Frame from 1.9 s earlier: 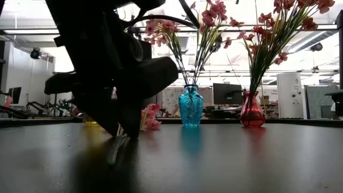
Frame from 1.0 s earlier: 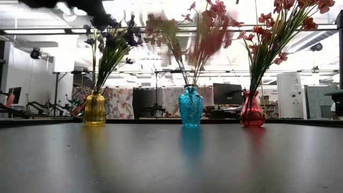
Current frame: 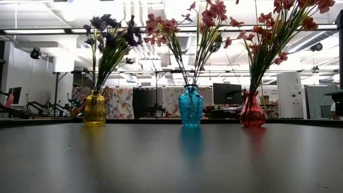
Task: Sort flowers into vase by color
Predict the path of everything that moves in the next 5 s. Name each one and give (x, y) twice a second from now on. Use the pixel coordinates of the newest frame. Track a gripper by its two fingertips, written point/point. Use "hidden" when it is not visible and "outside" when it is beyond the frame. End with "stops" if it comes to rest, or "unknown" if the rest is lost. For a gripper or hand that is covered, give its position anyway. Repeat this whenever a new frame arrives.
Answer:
pink flower bunch: hidden hidden hidden hidden hidden hidden hidden (190, 10) (187, 20) (186, 30) (189, 40)
right gripper: outside outside outside outside outside outside outside (191, 16)/(188, 12) (187, 24)/(185, 20) (185, 32)/(181, 25) (185, 40)/(180, 18)

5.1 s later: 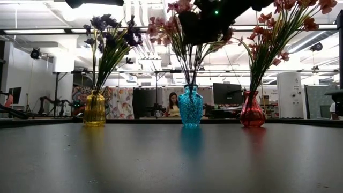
left gripper: outside outside outside outside (19, 32)/(5, 27) (27, 47)/(14, 42) (42, 61)/(26, 57) (53, 67)/(33, 63) (62, 69)/(40, 64) (70, 70)/(48, 64) (71, 75)/(50, 69)
right gripper: (185, 42)/(180, 17) (191, 26)/(187, 10) (197, 11)/(194, 3) outside outside (215, 32)/(221, 20) (241, 28)/(250, 19) (269, 33)/(269, 17) outside outside outside

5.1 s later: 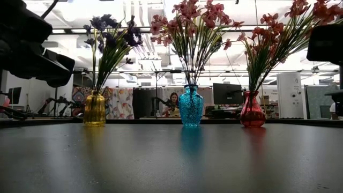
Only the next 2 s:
left gripper: (71, 76)/(50, 70) (69, 80)/(50, 73) (68, 87)/(50, 80) (66, 94)/(49, 86) (65, 97)/(47, 89)

